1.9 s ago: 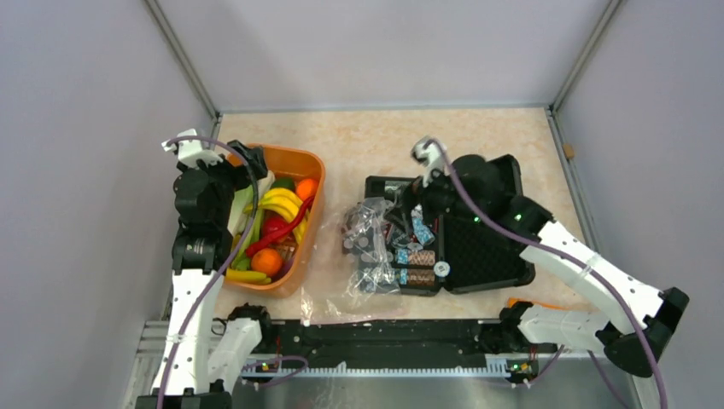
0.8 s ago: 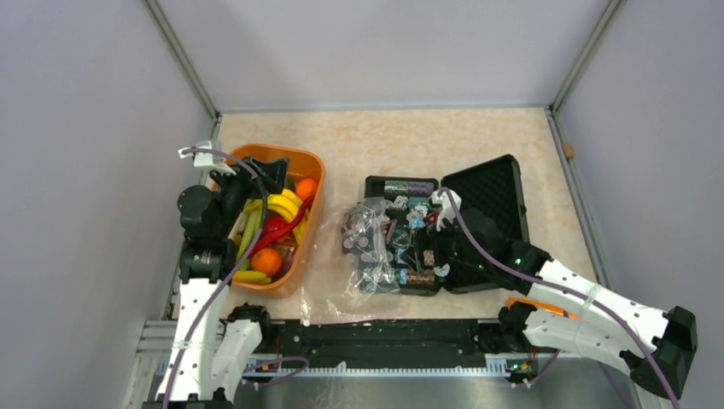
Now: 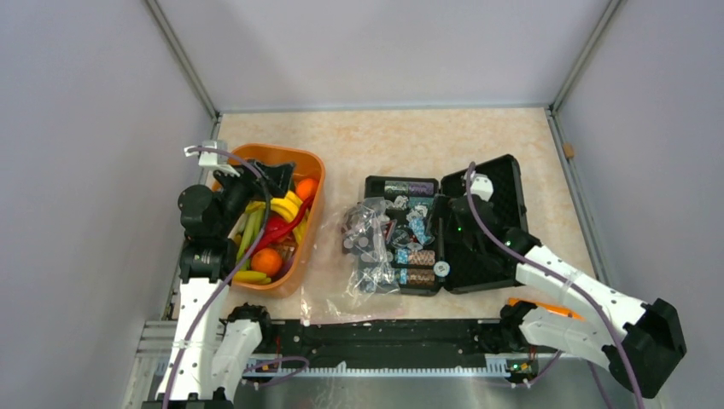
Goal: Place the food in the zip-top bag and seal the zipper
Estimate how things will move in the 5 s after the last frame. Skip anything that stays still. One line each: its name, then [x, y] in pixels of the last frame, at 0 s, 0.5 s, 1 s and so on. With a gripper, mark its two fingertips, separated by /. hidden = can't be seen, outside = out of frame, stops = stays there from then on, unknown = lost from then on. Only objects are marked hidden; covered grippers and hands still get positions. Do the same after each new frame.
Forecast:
open black poker chip case: [446, 229] [446, 229] [458, 233] [466, 233] [467, 233] [467, 233] [469, 230] [479, 206] [491, 175] [497, 161] [498, 156]
robot's left gripper: [265, 162]/[292, 162] [284, 166]/[307, 171] [288, 167]/[311, 173] [290, 167]/[313, 172] [291, 166]/[313, 172] [291, 165]/[313, 170] [290, 165]/[312, 170] [290, 165]/[313, 170] [291, 165]/[313, 170] [289, 168]/[312, 173] [294, 183]/[317, 184]
robot's right gripper: [426, 221]/[458, 225] [471, 205]/[505, 213] [498, 185]/[531, 200] [498, 162]/[529, 173] [411, 248]/[431, 236] [393, 305]/[413, 288] [389, 294]/[411, 283] [392, 250]/[417, 251] [417, 214]/[443, 222] [437, 196]/[460, 206] [399, 245]/[418, 243]

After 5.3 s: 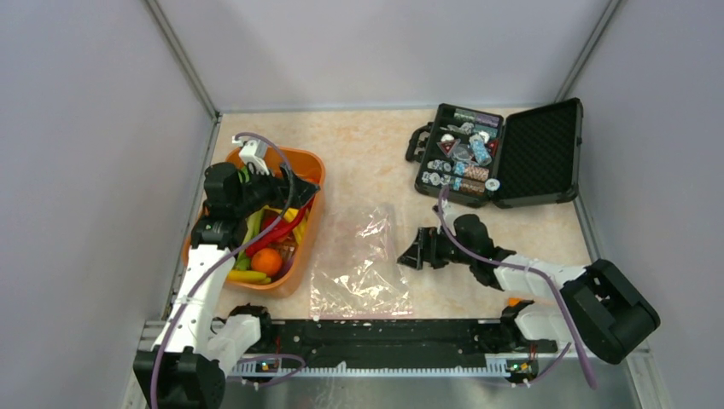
clear zip-top bag: [360, 264] [362, 262] [369, 253] [383, 228] [387, 217] stops
robot's left gripper: [295, 184]/[318, 186] [294, 184]/[318, 186] [293, 184]/[317, 187] [311, 189]/[333, 198] [308, 189]/[333, 197] [302, 187]/[328, 194] [284, 185]/[313, 190] stops
robot's right gripper: [398, 260]/[415, 257] [383, 240]/[392, 240] [392, 229]/[393, 229] [411, 198]/[411, 198] [422, 193]/[441, 187] [382, 258]/[388, 238] [383, 262]/[383, 240] [385, 257]/[383, 243] [385, 249]/[385, 248] [379, 250]/[379, 242] [369, 263]/[369, 255]

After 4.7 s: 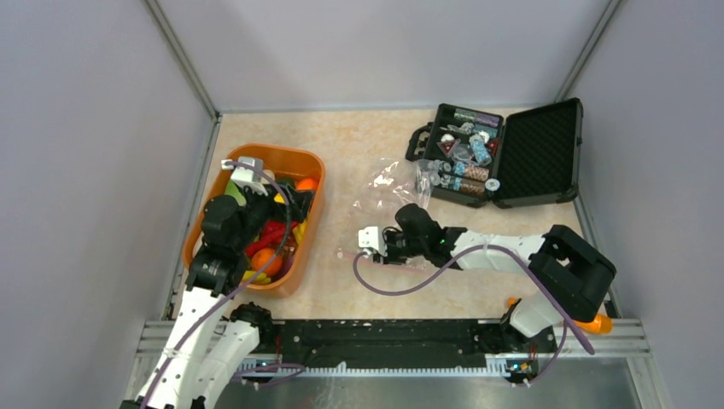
clear zip-top bag: [387, 216] [387, 216] [386, 215] [382, 212] [378, 206] [378, 198] [378, 198] [378, 198] [376, 194] [375, 189] [374, 187]
robot's left gripper: [283, 185]/[312, 190] [283, 185]/[312, 190] [283, 185]/[312, 190] [283, 185]/[313, 190] [286, 186]/[315, 192] [313, 208]/[337, 217] [322, 213]/[346, 223] [321, 212]/[345, 222] [322, 212]/[346, 221] [334, 219]/[358, 231] [347, 246]/[370, 251]
robot's right gripper: [373, 258]/[373, 249] [370, 266]/[370, 258] [368, 262]/[368, 260] [366, 259]/[366, 259] [363, 250]/[363, 250] [368, 232]/[368, 232] [378, 251]/[380, 243] [380, 249]/[381, 242] [380, 241]/[380, 241] [387, 226]/[387, 226] [389, 218]/[389, 218]

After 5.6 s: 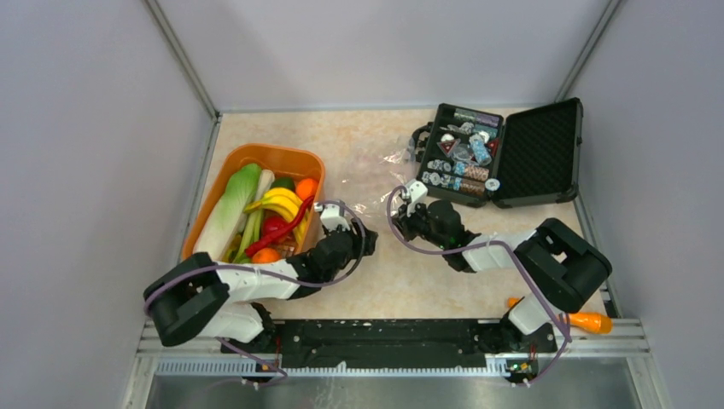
clear zip-top bag: [372, 185] [372, 185] [373, 186] [378, 182] [386, 196] [418, 215] [441, 237] [439, 222] [430, 208] [428, 201] [428, 201]
robot's left gripper: [360, 235]/[376, 233] [360, 227]/[374, 224] [373, 218]/[373, 218] [377, 213]/[377, 213] [380, 201]/[380, 201] [423, 195]/[423, 195] [447, 228]/[447, 228] [413, 212]/[413, 212] [401, 199]/[401, 199] stops
robot's right gripper: [390, 218]/[390, 218] [389, 218]/[389, 218] [390, 219]/[390, 219] [391, 225]/[396, 219] [419, 196]/[438, 186] [472, 181]/[500, 184] [484, 172]/[515, 177] [441, 184]/[468, 182] [405, 214]/[430, 204] [393, 216]/[417, 206] [391, 208]/[417, 199]

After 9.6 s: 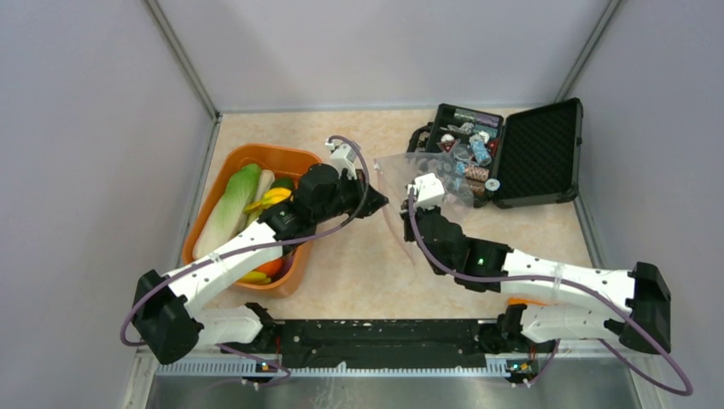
clear zip-top bag: [424, 203] [422, 208] [421, 211] [423, 214] [425, 223] [423, 231] [423, 226] [432, 219] [425, 221] stops
robot's left gripper: [387, 199]/[387, 199] [376, 211]/[376, 211] [382, 212]/[382, 212] [373, 209]/[373, 209] [390, 216]/[390, 216] [366, 227]/[366, 227] [363, 220]/[369, 220] [350, 208]/[375, 212] [298, 190]/[330, 187] [254, 199]/[285, 187] [237, 198]/[271, 189]
robot's right gripper: [402, 205]/[403, 205] [393, 208]/[393, 208] [385, 214]/[390, 212] [392, 207]/[392, 207] [400, 218]/[400, 218] [390, 224]/[390, 224] [391, 212]/[391, 212] [393, 206]/[393, 206] [385, 209]/[385, 209] stops

